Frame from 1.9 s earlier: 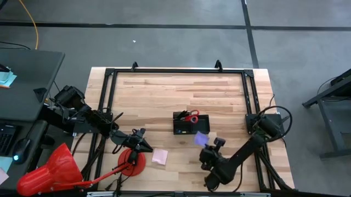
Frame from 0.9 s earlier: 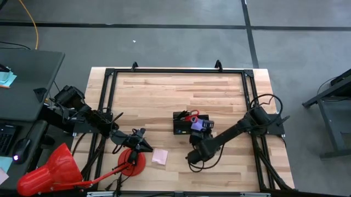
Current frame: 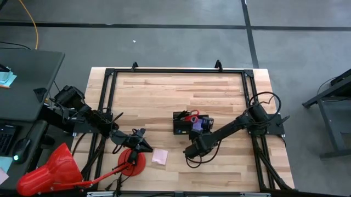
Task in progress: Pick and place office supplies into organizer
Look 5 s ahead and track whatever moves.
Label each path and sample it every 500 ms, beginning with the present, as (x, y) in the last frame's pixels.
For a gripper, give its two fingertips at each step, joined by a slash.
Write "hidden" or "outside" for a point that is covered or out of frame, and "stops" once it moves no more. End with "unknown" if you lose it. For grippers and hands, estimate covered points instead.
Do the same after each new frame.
pink sticky note pad: (160, 156) (160, 156) (160, 156) (160, 156) (160, 157) (160, 157) (160, 157) (161, 157) (162, 156) (164, 155) (171, 154)
robot's left gripper: (153, 151)/(152, 152) (153, 150)/(152, 151) (152, 151)/(152, 152) (151, 152)/(151, 153) (159, 157)/(158, 158) (158, 157)/(158, 158) (160, 159)/(158, 165) (164, 158)/(161, 166) (162, 161)/(162, 161) (165, 160)/(165, 160) (173, 159)/(173, 159)
robot's right gripper: (204, 131)/(206, 124) (187, 147)/(190, 138) (170, 170)/(171, 161) (171, 165)/(173, 158) outside (207, 170)/(207, 166) (207, 159)/(208, 155) (207, 154)/(208, 150) (205, 154)/(205, 150) (202, 152)/(203, 148) (205, 156)/(206, 152)

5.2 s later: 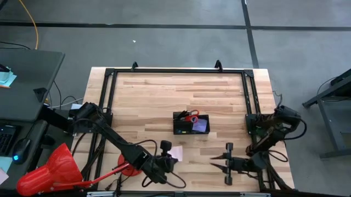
pink sticky note pad: (175, 154) (196, 153) (200, 143) (197, 152) (191, 166) (189, 171) (188, 170) (188, 169) (189, 165) (195, 151) (197, 138)
robot's left gripper: (177, 160)/(177, 160) (196, 157)/(196, 157) (201, 144)/(201, 144) (194, 163)/(194, 163) (187, 177)/(187, 177) (186, 177)/(186, 177) (187, 175)/(187, 175) (187, 174)/(187, 174) (185, 169)/(185, 171) (177, 159)/(174, 166) (185, 169)/(182, 175)
robot's right gripper: (210, 163)/(210, 159) (214, 173)/(213, 169) (213, 172)/(213, 168) (210, 167)/(210, 163) (205, 171)/(204, 168) (198, 172)/(197, 164) (192, 170)/(191, 163) (191, 171)/(191, 166) (193, 165)/(193, 164) (201, 152)/(201, 152) (202, 140)/(202, 140)

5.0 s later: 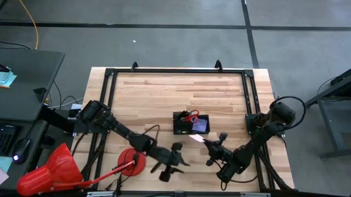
pink sticky note pad: (197, 138) (200, 128) (203, 120) (199, 122) (198, 125) (198, 125) (199, 125) stops
robot's left gripper: (185, 169)/(182, 175) (166, 165)/(162, 170) (161, 165)/(157, 170) (161, 165)/(157, 170) (161, 165)/(157, 170) (163, 164)/(158, 169) (163, 164)/(159, 169) (163, 164)/(159, 169) (167, 156)/(164, 162) (163, 138)/(160, 143) (153, 128)/(150, 133)
robot's right gripper: (202, 140)/(202, 140) (203, 128)/(203, 128) (207, 122)/(207, 122) (202, 124)/(203, 123) (201, 134)/(201, 127) (200, 133)/(200, 128) (198, 128)/(198, 127) (198, 130)/(198, 127) (187, 155)/(187, 152) (196, 153)/(196, 152) (208, 146)/(208, 145)

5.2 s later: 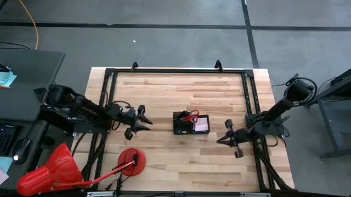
robot's left gripper: (153, 124)/(151, 129) (150, 112)/(149, 116) stops
robot's right gripper: (216, 142)/(216, 142) (221, 134)/(221, 133) (220, 133)/(219, 133) (219, 134)/(219, 134) (219, 134)/(219, 134) (219, 134)/(219, 134) (219, 134)/(219, 134) (219, 134)/(219, 134) (219, 134)/(219, 134) (219, 134)/(219, 133) (219, 118)/(219, 117)

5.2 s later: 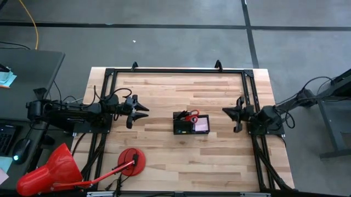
robot's left gripper: (149, 111)/(149, 115) (149, 110)/(148, 115) (149, 111)/(148, 115) (149, 111)/(148, 115) (149, 111)/(148, 115) (142, 107)/(141, 112) (139, 112)/(138, 117) stops

